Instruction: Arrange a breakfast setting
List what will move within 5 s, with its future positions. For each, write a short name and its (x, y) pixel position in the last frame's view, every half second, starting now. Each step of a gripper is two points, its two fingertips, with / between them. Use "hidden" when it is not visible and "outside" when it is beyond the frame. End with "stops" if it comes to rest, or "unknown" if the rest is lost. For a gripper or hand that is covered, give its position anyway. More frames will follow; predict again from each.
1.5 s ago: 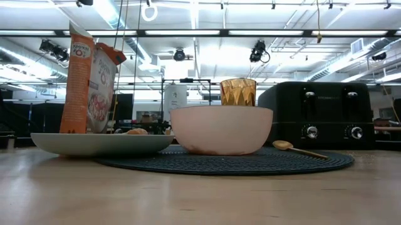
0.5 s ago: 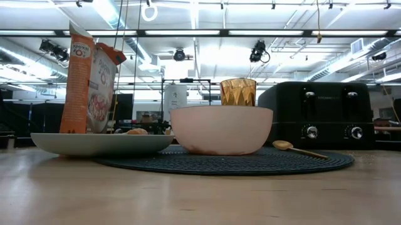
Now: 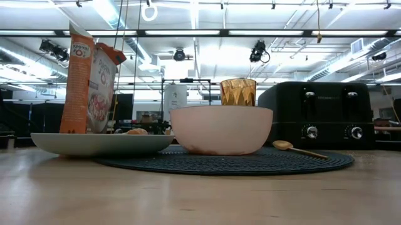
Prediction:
red apple: hidden hidden (399, 39) (370, 43) (339, 50) (324, 61) (315, 69) (316, 69) (305, 55) (289, 54) (286, 54)
robot's left gripper: outside outside (211, 38)/(211, 12) (268, 50)/(286, 22) (312, 41)/(347, 15) (304, 61)/(335, 43) (302, 72)/(331, 54) (305, 68)/(330, 54) (305, 68)/(334, 51) (293, 82)/(322, 67) (297, 76)/(322, 66)
robot's right gripper: outside outside outside outside (371, 55)/(370, 55) (350, 57)/(350, 57) (332, 56)/(332, 57) (333, 56)/(332, 56) (331, 55)/(331, 56) (320, 50)/(319, 51) (309, 47)/(308, 47)

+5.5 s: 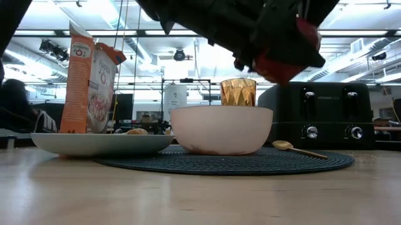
red apple: (286, 50) (232, 11) (211, 40) (189, 70) (167, 99) (167, 109) (167, 117) (167, 117) (167, 116) (173, 114) (177, 112)
robot's left gripper: (300, 72)/(322, 61) (266, 23)/outside (177, 60)/(184, 48) (181, 83)/(187, 74) (181, 106)/(187, 102) (182, 119)/(185, 117) (180, 124)/(184, 123) (180, 124)/(185, 123) (180, 123)/(185, 123) (179, 131)/(184, 129) (162, 134)/(164, 132)
robot's right gripper: (305, 40)/(302, 42) outside outside (176, 21)/(184, 27) (172, 52)/(177, 57) (165, 79)/(169, 83) (168, 100)/(169, 101) (171, 102)/(172, 103) (172, 103)/(172, 103) (176, 92)/(176, 92) (178, 95)/(178, 95)

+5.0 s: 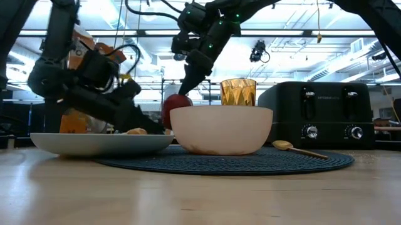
red apple: (177, 112) (176, 126) (173, 129) stops
robot's left gripper: (162, 134)/(164, 132) (153, 111)/(155, 108) (153, 95)/(155, 90) (151, 103)/(153, 99) (152, 94)/(154, 85) (150, 53)/(145, 41) (155, 7)/(155, 6) (149, 17)/(149, 16) (141, 18)/(141, 18) (137, 14)/(137, 13) (137, 14)/(137, 13)
robot's right gripper: (178, 95)/(178, 95) (177, 107)/(177, 107) (175, 112)/(175, 112) (171, 106)/(171, 106) (170, 50)/(171, 52) (202, 18)/(202, 20) outside (252, 4)/(251, 5) (223, 82)/(222, 87) (230, 110)/(228, 112) (230, 99)/(227, 105)

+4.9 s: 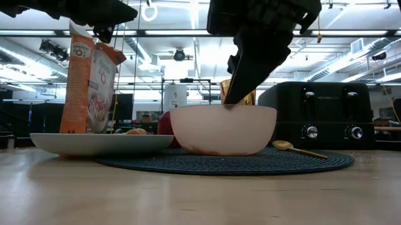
robot's left gripper: (137, 14)/(137, 14) (137, 6)/(137, 5) (152, 7)/(152, 7) (145, 14)/(145, 13) (132, 17)/(132, 17) (112, 30)/(112, 29) (108, 58)/(108, 58) (106, 51)/(106, 50) (99, 49)/(99, 49) stops
robot's right gripper: (232, 101)/(229, 107) (210, 34)/(207, 42) (241, 29)/(240, 36) (283, 27)/(281, 32) (300, 34)/(300, 34) (321, 27)/(321, 27) (316, 44)/(316, 45) (314, 53)/(314, 53) (313, 60)/(312, 61) stops

